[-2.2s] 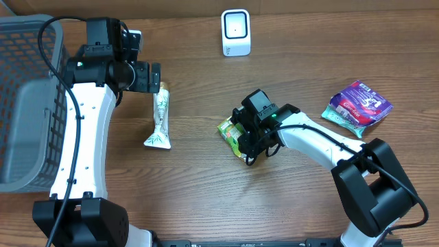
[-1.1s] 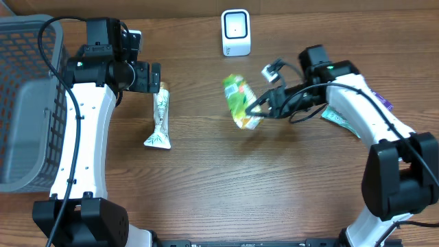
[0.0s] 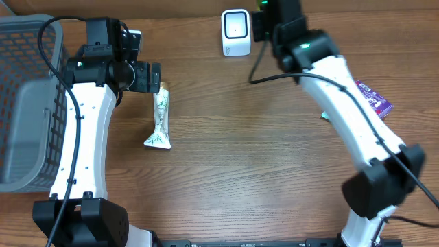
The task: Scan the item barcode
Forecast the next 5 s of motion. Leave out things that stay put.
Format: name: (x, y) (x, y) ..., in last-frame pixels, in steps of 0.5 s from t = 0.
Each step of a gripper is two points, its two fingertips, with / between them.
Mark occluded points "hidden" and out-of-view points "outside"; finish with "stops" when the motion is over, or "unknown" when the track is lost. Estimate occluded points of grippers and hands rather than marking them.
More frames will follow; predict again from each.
green snack packet: (263, 2) (244, 11) (249, 14) hidden hidden (313, 84) (329, 95) stops
purple Carefree pack: (361, 104) (361, 104) (361, 104) (361, 104) (362, 104) (363, 104) (376, 110) (372, 108) stops
right gripper: (264, 5)/(269, 8) (248, 11)/(252, 14) (251, 17)/(255, 19) (236, 53)/(241, 53) (257, 84)/(262, 82) (307, 95)/(312, 93) (324, 104)/(331, 103) (298, 69)/(313, 90) (204, 92)/(226, 101) (170, 113)/(191, 113) (155, 129)/(173, 125)

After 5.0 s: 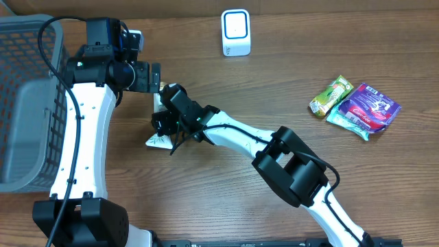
white tube with gold cap: (160, 117) (164, 119) (199, 119) (231, 115) (242, 112) (242, 113) (241, 118) (240, 122) (240, 126) (241, 126) (242, 123)
right gripper: (155, 129)/(173, 125) (166, 130)/(177, 125) (198, 120)/(207, 117) (228, 104)/(240, 103) (236, 97)/(250, 98) (234, 99)/(247, 101) (232, 104)/(246, 105) (230, 108)/(244, 109) (228, 114)/(242, 113) (221, 127)/(238, 122) (221, 124)/(237, 118)

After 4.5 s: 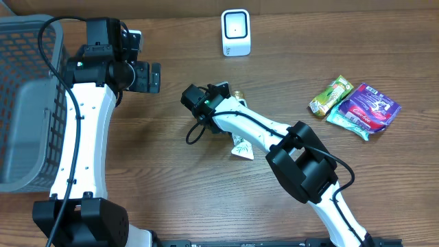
white tube with gold cap: (241, 126) (243, 123) (240, 121) (235, 121) (240, 120) (252, 117) (260, 115) (256, 116) (249, 118) stops
right gripper: (221, 128)/(237, 122) (221, 124)/(237, 118) (222, 119)/(237, 114) (224, 115)/(238, 112) (234, 109)/(247, 107) (253, 102)/(268, 102) (267, 95)/(285, 98) (263, 95)/(281, 99) (252, 103)/(269, 107) (249, 95)/(270, 100) (244, 99)/(265, 105)

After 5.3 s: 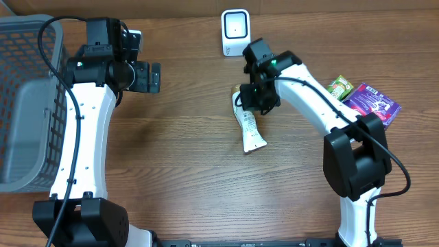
white tube with gold cap: (247, 119) (241, 121) (238, 124) (239, 126) (241, 127) (242, 128) (240, 135) (239, 109) (248, 70) (252, 50) (248, 16)
right gripper: (241, 103)/(261, 109) (233, 115)/(254, 121) (231, 118)/(251, 126) (233, 125)/(253, 130) (234, 133)/(255, 134) (236, 139)/(255, 139) (239, 142)/(249, 142) (239, 115)/(245, 118) (246, 82)/(249, 87) (248, 67)/(251, 73) (248, 25)/(252, 29)

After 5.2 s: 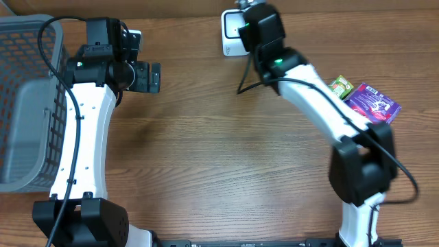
green snack packet: (331, 96) (331, 96) (331, 96) (331, 96) (333, 97) (336, 99) (340, 101) (348, 106) stops
white tube with gold cap: (246, 1) (246, 19) (251, 23) (250, 32) (276, 51) (310, 72) (336, 90) stops
purple Carefree pack: (370, 108) (370, 108) (370, 108) (370, 108) (371, 110) (373, 112) (376, 115) (384, 122) stops
teal wipes packet: (353, 118) (353, 118) (353, 118) (353, 118) (354, 119) (355, 120) (358, 123) (365, 130) stops
right gripper: (248, 5)/(252, 8) (253, 22)/(256, 26) (258, 26)/(261, 30) (256, 36)/(259, 40) (277, 55)/(281, 58) (305, 76)/(311, 78) (326, 89)/(336, 92) (325, 67)/(345, 83) (354, 76)/(379, 100) (375, 96)/(420, 114) (387, 93)/(430, 109)

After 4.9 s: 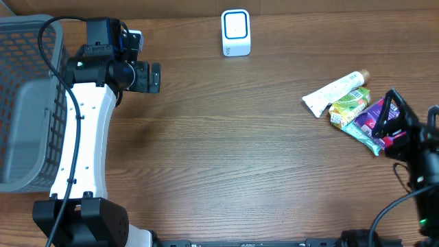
left gripper: (110, 80)/(156, 78) (110, 80)/(156, 78) (110, 80)/(156, 78) (110, 80)/(156, 78) (105, 81)/(154, 80) (100, 87)/(152, 89) (116, 106)/(165, 118) (119, 138)/(165, 139) (120, 142)/(165, 143) stops
right gripper: (392, 89)/(435, 107) (368, 107)/(409, 119) (344, 126)/(384, 130) (330, 137)/(368, 137) stops

